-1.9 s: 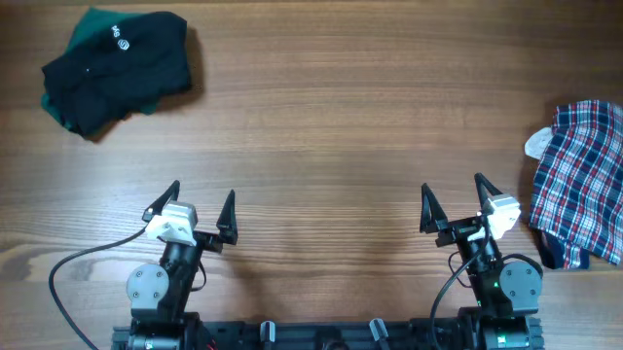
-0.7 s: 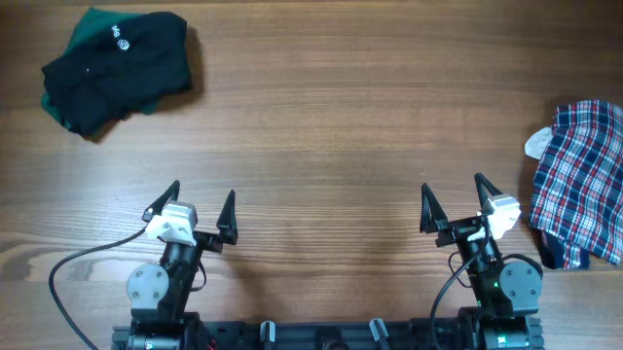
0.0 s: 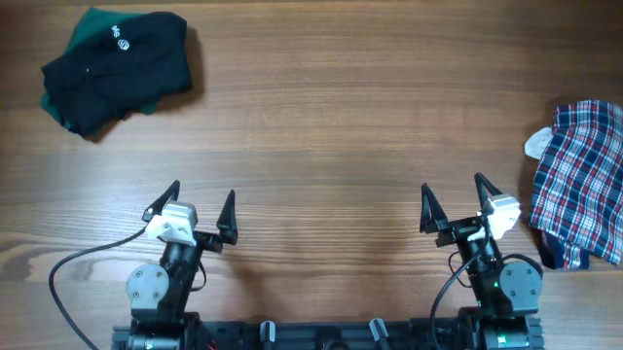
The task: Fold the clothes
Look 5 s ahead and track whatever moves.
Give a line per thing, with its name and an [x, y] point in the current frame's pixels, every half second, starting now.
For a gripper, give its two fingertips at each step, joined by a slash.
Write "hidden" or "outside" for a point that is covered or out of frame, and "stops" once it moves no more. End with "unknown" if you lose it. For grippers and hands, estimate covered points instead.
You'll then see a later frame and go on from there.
plaid sleeveless dress: [581, 183] [581, 183] [581, 183] [581, 183] [581, 183] [581, 183] [581, 183] [580, 182] [571, 170] [550, 141] [529, 112]
robot's left gripper: [179, 182]/[230, 191] [179, 182]/[230, 191] [179, 182]/[230, 191] [179, 182]/[230, 191] [189, 182]/[238, 195] [222, 186]/[264, 216] [223, 188]/[265, 218] [223, 187]/[265, 218] [223, 187]/[265, 218] [223, 185]/[265, 218] [231, 187]/[271, 224]
robot's right gripper: [426, 185]/[474, 175] [427, 183]/[470, 174] [434, 181]/[469, 170] [484, 131]/[535, 149] [569, 117]/[608, 154] [621, 127]/outside [621, 165]/outside [617, 184]/outside [609, 183]/outside outside outside

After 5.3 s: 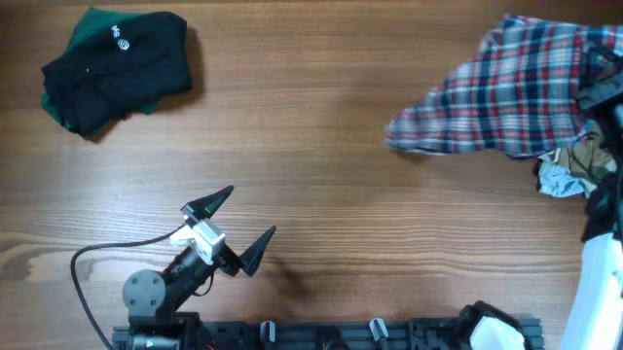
plaid sleeveless dress: [516, 94] [439, 106] [362, 117] [331, 122] [331, 122] [331, 122] [344, 120] [368, 127] [391, 135] [411, 107] [428, 105]
robot's left gripper: [232, 188]/[271, 225] [232, 188]/[271, 225] [233, 189]/[272, 225] [237, 184]/[274, 221] [264, 106]/[286, 138] [261, 101]/[286, 127] [261, 103]/[286, 127] [283, 111]/[306, 139] [304, 137]/[325, 162] [306, 172]/[333, 207] [313, 165]/[339, 201]
robot's right gripper: [590, 42]/[591, 43] [432, 36]/[434, 36] [343, 54]/[355, 58] [396, 53]/[416, 63] [374, 91]/[403, 92] [355, 120]/[372, 111] [360, 109]/[361, 109] [395, 65]/[395, 65] [431, 13]/[431, 13] outside outside

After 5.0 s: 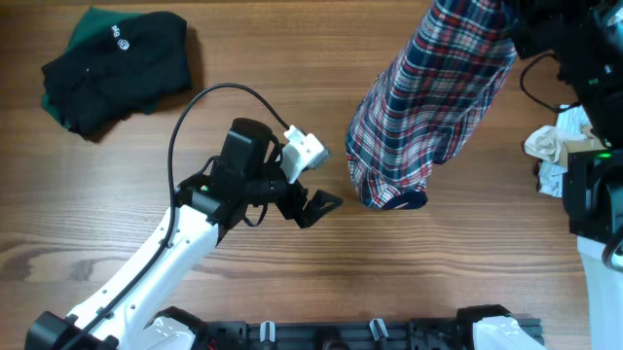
plaid sleeveless dress: [428, 105] [442, 105] [453, 110] [479, 130] [496, 158] [496, 174] [494, 175] [494, 175] [494, 175] [490, 176] [479, 180]
robot's left gripper: [313, 165]/[339, 201] [323, 166]/[345, 204] [343, 176]/[364, 214] [343, 175]/[365, 213] [343, 177]/[365, 214] [345, 195]/[374, 216] [362, 209]/[395, 212] [362, 173]/[395, 165] [371, 167]/[397, 157] [393, 163]/[393, 163] [391, 138]/[391, 138]
robot's right gripper: outside outside outside outside outside outside outside [607, 34]/outside [600, 36]/outside stops

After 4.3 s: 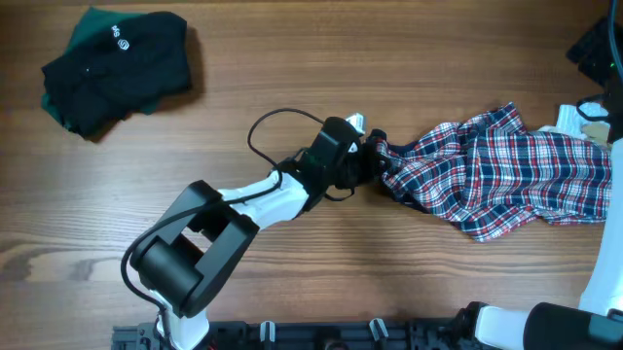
plaid sleeveless dress: [494, 175] [483, 178] [472, 182] [428, 187] [362, 186] stops
pile of small white, blue and tan clothes: [576, 151] [571, 151] [567, 152] [548, 156] [541, 159] [541, 159] [541, 160] [548, 161] [574, 164] stops
robot's left gripper: [390, 163]/[391, 162] [391, 148]/[391, 148] [368, 145]/[369, 145] [309, 134]/[309, 134] [234, 125]/[234, 125] [234, 128]/[234, 128] [234, 128]/[234, 128] [234, 128]/[234, 128] [233, 127]/[236, 126] [213, 117]/[247, 112] [226, 132]/[244, 129]
robot's right gripper: [597, 35]/outside [596, 36]/outside [595, 38]/outside [586, 56]/outside [522, 90]/[558, 111] [510, 127]/[515, 130] [541, 145]/[544, 148] [538, 156]/[539, 157] [561, 165]/[574, 176] [504, 123]/[537, 152] [437, 150]/[470, 169]

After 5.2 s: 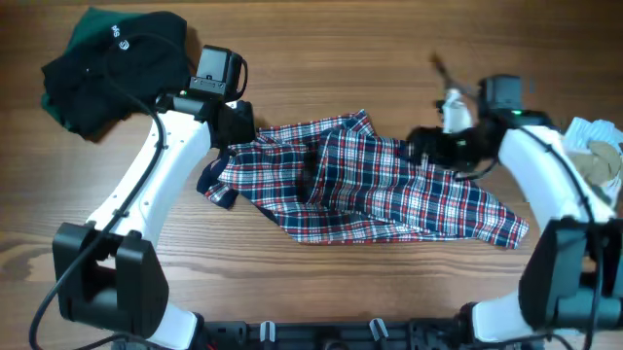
plaid sleeveless dress: [360, 186] [356, 184] [354, 183] [354, 183] [353, 183] [350, 184] [355, 179] [375, 165] [383, 148] stops
robot's left gripper: [228, 131]/[244, 129] [199, 126]/[224, 119] [167, 130]/[194, 118] [167, 132]/[194, 120] [167, 132]/[194, 120] [167, 132]/[194, 120] [167, 132]/[194, 120] [167, 132]/[193, 120] [169, 132]/[195, 120] [171, 132]/[197, 120] [229, 124]/[253, 120]
robot's right gripper: [398, 153]/[432, 159] [323, 186]/[362, 160] [288, 206]/[326, 178] [307, 190]/[347, 171] [304, 187]/[343, 170] [329, 183]/[329, 183] [342, 128]/[342, 128] [447, 47]/[447, 47] [486, 45]/[486, 45] [526, 55]/[545, 59] [437, 62]/[485, 66]

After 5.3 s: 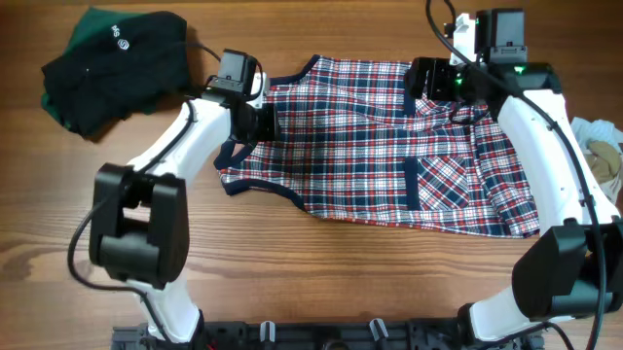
plaid sleeveless dress: [380, 145] [380, 145] [380, 145] [380, 145] [329, 147] [329, 147] [329, 147] [335, 146] [356, 147] stops
robot's left gripper: [263, 131]/[280, 129] [280, 137]/[280, 137] [267, 140]/[267, 140] [264, 138]/[264, 138] [208, 143]/[208, 143] [206, 143]/[206, 143] [206, 144]/[206, 144] [206, 144]/[206, 144] [206, 144]/[206, 143] [209, 127]/[210, 126] [241, 82]/[269, 78]
robot's right gripper: [406, 79]/[451, 82] [407, 78]/[451, 82] [407, 78]/[451, 83] [407, 78]/[451, 83] [407, 76]/[451, 81] [390, 123]/[391, 123] [403, 131]/[403, 131] [448, 124]/[448, 124] [542, 129]/[542, 129] [474, 64]/[494, 72] [439, 64]/[454, 68]

